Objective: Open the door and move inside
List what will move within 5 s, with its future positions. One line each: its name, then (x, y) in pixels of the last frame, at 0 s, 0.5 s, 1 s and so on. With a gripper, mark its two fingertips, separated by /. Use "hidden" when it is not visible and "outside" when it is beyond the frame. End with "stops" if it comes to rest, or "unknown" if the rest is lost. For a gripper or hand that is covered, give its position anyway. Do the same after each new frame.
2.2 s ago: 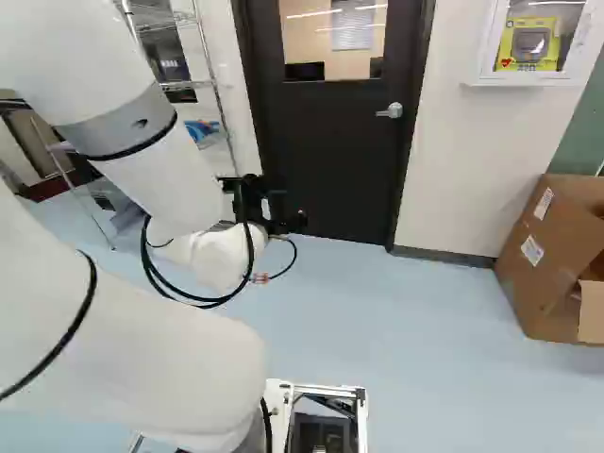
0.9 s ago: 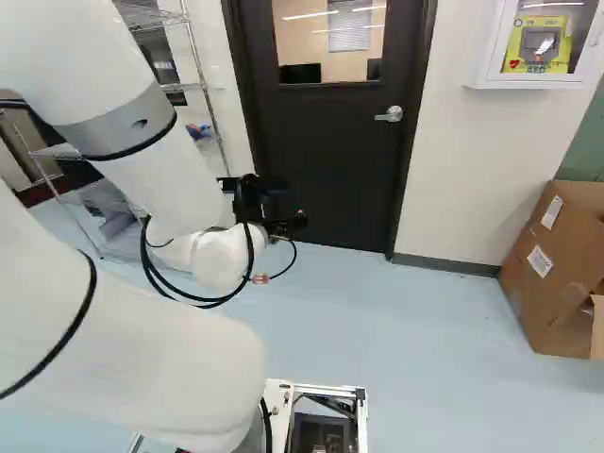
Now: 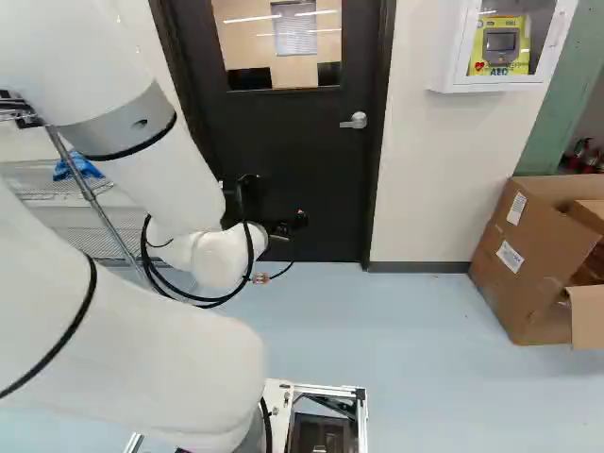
black door with window and lever handle: (281, 125) (257, 128) (240, 132) (223, 136) (213, 139) stops
black robot gripper: (262, 207)/(302, 213) (262, 207)/(302, 213) (262, 207)/(302, 213) (262, 207)/(302, 213) (262, 206)/(302, 213) (262, 206)/(302, 213) (264, 200)/(303, 206) (268, 188)/(305, 194) (273, 172)/(307, 178) (277, 158)/(309, 163) (278, 143)/(308, 147)

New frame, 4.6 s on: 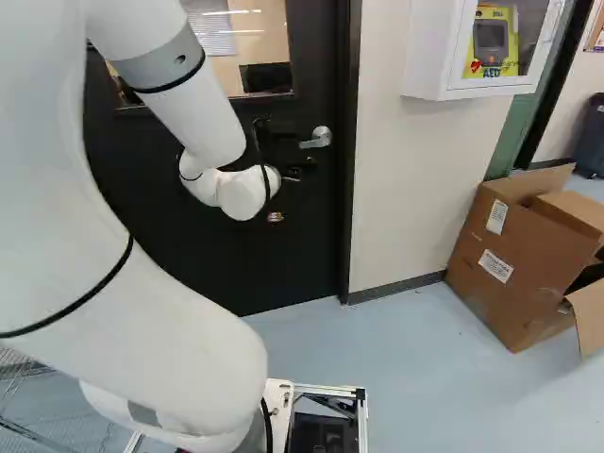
black robot gripper: (277, 155)/(310, 160) (278, 140)/(308, 144) (279, 126)/(307, 129) (282, 115)/(309, 117) (284, 114)/(309, 116) (286, 121)/(310, 124) (288, 131)/(312, 134) (290, 141)/(312, 144) (291, 151)/(313, 153) (293, 160)/(314, 163) (292, 162)/(313, 165)

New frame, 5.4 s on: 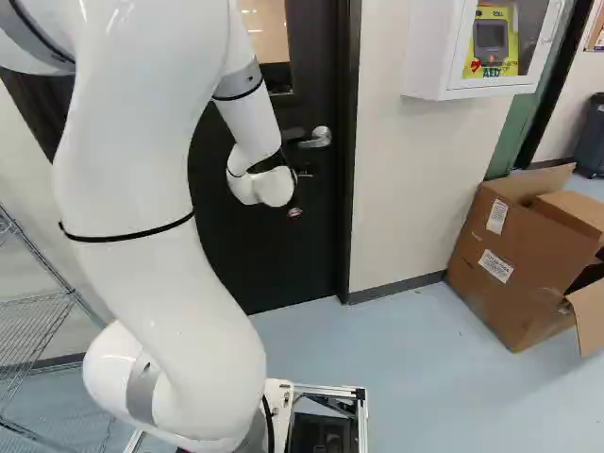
black robot gripper: (291, 160)/(312, 162) (288, 152)/(312, 155) (287, 143)/(311, 146) (286, 132)/(311, 135) (287, 126)/(311, 129) (289, 125)/(312, 128) (291, 128)/(314, 131) (293, 137)/(314, 140) (295, 146)/(316, 149) (299, 156)/(318, 158) (300, 158)/(319, 161)

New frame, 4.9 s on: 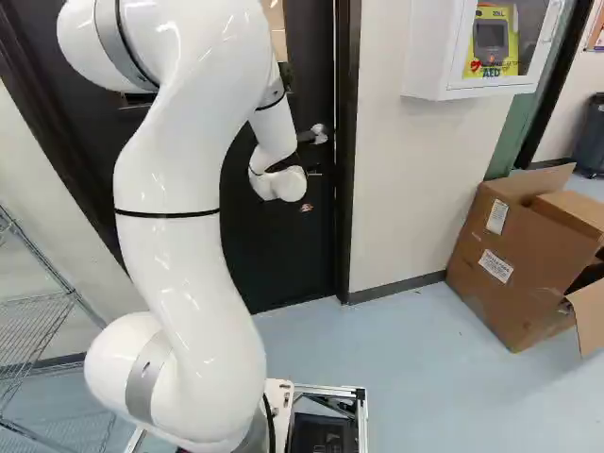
black door with window and lever handle: (212, 141) (212, 141) (211, 140) (209, 139) (207, 137) (204, 136) stops
black robot gripper: (300, 159)/(319, 161) (301, 157)/(319, 160) (301, 155)/(319, 158) (298, 152)/(316, 155) (295, 150)/(312, 153) (289, 149)/(305, 152) (283, 149)/(299, 152) (280, 149)/(296, 152) (279, 149)/(295, 152) (276, 151)/(294, 153) (274, 152)/(292, 155)

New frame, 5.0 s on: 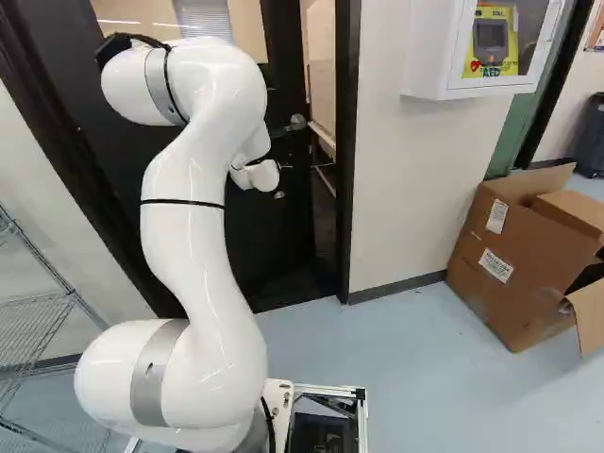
black robot gripper: (274, 152)/(292, 155) (272, 155)/(291, 158) (270, 159)/(290, 161) (268, 163)/(290, 166) (269, 168)/(292, 171) (271, 174)/(297, 178) (273, 181)/(304, 186) (275, 190)/(310, 196) (277, 194)/(314, 201) stops

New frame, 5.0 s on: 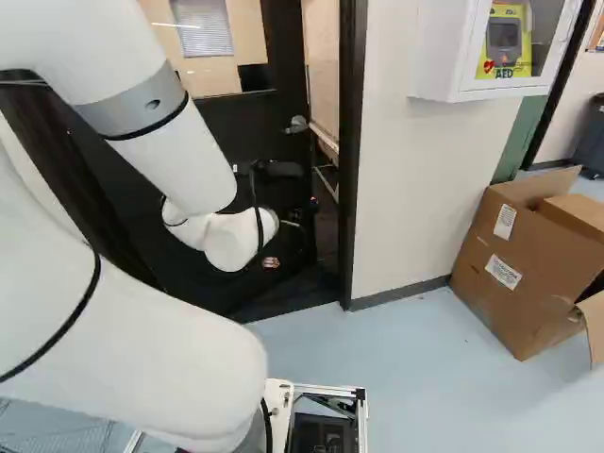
black door with window and lever handle: (198, 137) (195, 141) (192, 144) (191, 149) (191, 154) (191, 158) stops

